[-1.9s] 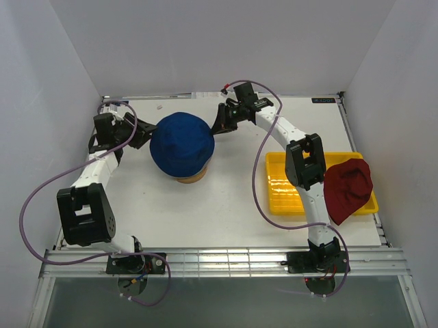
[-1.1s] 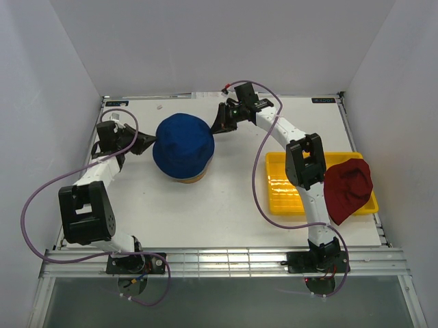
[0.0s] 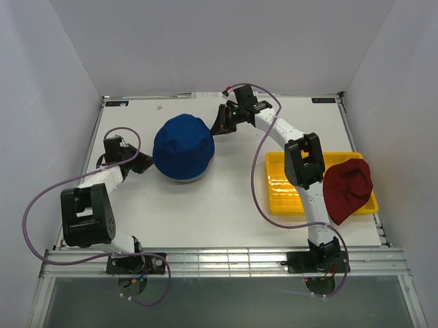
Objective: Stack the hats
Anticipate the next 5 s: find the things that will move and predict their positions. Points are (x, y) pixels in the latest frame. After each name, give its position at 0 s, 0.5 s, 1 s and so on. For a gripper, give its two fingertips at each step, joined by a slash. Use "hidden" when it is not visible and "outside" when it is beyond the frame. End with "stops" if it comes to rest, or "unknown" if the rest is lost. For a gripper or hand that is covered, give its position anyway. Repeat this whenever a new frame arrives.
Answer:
robot's left gripper: (156, 159)/(156, 159) (145, 150)/(145, 150) (145, 135)/(150, 126) (158, 138)/(161, 128) (162, 136)/(164, 130) (162, 142)/(164, 137) (160, 148)/(165, 138) (156, 143)/(162, 134) (158, 149)/(163, 140) (158, 150)/(163, 141) (150, 142)/(156, 133)
robot's right gripper: (210, 134)/(210, 134) (211, 131)/(216, 132) (212, 118)/(218, 121) (202, 125)/(212, 130) (198, 130)/(207, 135) (197, 128)/(207, 133) (200, 119)/(210, 125) (201, 119)/(213, 123) (190, 144)/(204, 143) (191, 138)/(207, 136) (209, 138)/(226, 138)

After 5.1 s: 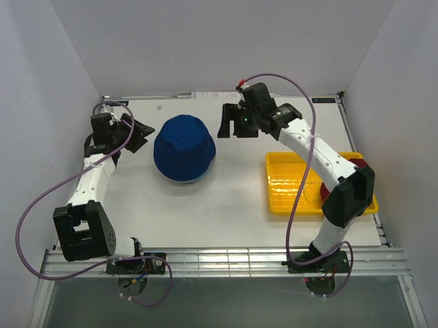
dark red bucket hat: (347, 189) (346, 190) (345, 190) (344, 190) (337, 180) (306, 136) (250, 102) (232, 95) (229, 97) (227, 100) (226, 108)
robot's left gripper: (147, 139)/(154, 129) (144, 125)/(151, 116) (147, 125)/(154, 116) (148, 125)/(154, 116) (149, 126)/(155, 117) (153, 122)/(158, 113) (179, 113)/(183, 105) (206, 105)/(210, 96) (212, 102)/(215, 94) (214, 98)/(214, 98) (213, 105)/(213, 105)
robot's right gripper: (219, 136)/(236, 136) (297, 150)/(318, 159) (344, 181)/(362, 194) (345, 184)/(360, 194) (343, 181)/(343, 181) (308, 124)/(308, 124) (254, 97)/(254, 97) (239, 94)/(239, 94) (236, 96)/(236, 96) (236, 100)/(236, 100) (231, 108)/(235, 108)

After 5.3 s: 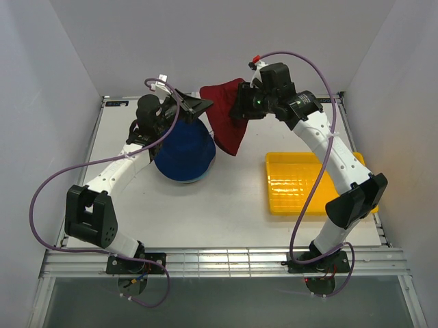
dark red bucket hat: (226, 114) (223, 118) (210, 113) (198, 123) (191, 134) (185, 141) (182, 142) (181, 144) stops
robot's left gripper: (213, 102)/(213, 102) (211, 96)/(211, 96) (193, 94)/(193, 94) (176, 110)/(176, 110) (166, 128)/(166, 128) (159, 143)/(159, 143) (154, 144)/(154, 144) (153, 147)/(153, 147) stops
robot's right gripper: (229, 114)/(239, 114) (228, 115)/(244, 115) (232, 111)/(248, 112) (225, 108)/(240, 110) (219, 108)/(231, 109) (216, 117)/(229, 118) (216, 121)/(229, 122) (216, 123)/(228, 124) (210, 128)/(218, 131) (206, 130)/(213, 133) (204, 130)/(210, 134)

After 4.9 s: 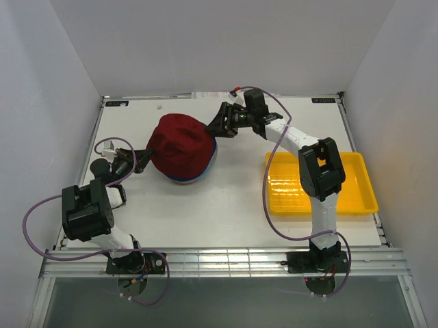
robot's left gripper: (154, 149)/(154, 149) (154, 149)/(154, 149) (154, 149)/(154, 149) (153, 149)/(153, 149) (152, 150)/(152, 150) (151, 153)/(151, 153) (146, 159)/(149, 152) (142, 151)/(144, 146) (143, 150)/(145, 143) (143, 142)/(145, 135) (146, 144)/(147, 137)

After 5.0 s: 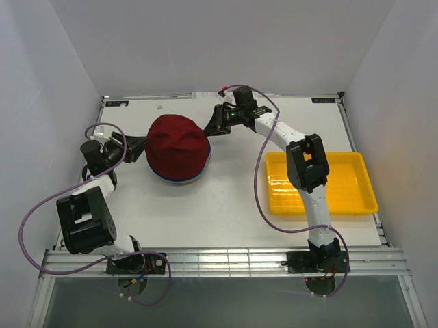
robot's left gripper: (146, 144)/(147, 137) (148, 142)/(148, 141) (149, 147)/(149, 147) (150, 151)/(150, 151) (151, 153)/(151, 153) (150, 156)/(150, 156) (148, 161)/(148, 161) (150, 163)/(150, 163) (151, 165)/(151, 165) stops
robot's right gripper: (203, 135)/(203, 135) (203, 135)/(203, 135) (203, 134)/(203, 134) (203, 134)/(203, 134) (204, 136)/(204, 136) (203, 132)/(204, 132) (212, 128)/(219, 132) (217, 139)/(223, 144) (204, 159)/(210, 164) (199, 158)/(205, 163) (198, 158)/(203, 164)

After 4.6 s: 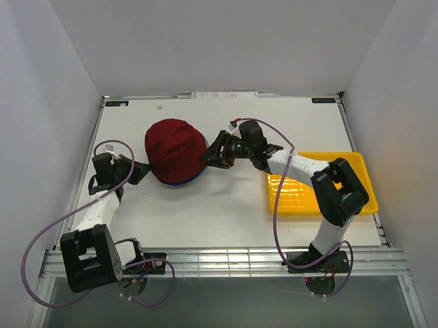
robot's left gripper: (152, 166)/(152, 166) (152, 166)/(152, 166) (151, 171)/(154, 166) (146, 166)/(150, 159) (139, 154)/(142, 146) (143, 147)/(145, 140) (143, 150)/(146, 142) (144, 150)/(146, 143) (146, 149)/(146, 149) (147, 153)/(147, 153) (148, 154)/(148, 154)
robot's right gripper: (199, 157)/(205, 163) (198, 159)/(203, 163) (202, 160)/(202, 160) (208, 152)/(208, 152) (208, 143)/(208, 143) (207, 141)/(207, 141) (207, 141)/(207, 141) (207, 141)/(207, 141) (207, 141)/(207, 141) (208, 144)/(208, 144) (208, 145)/(208, 145)

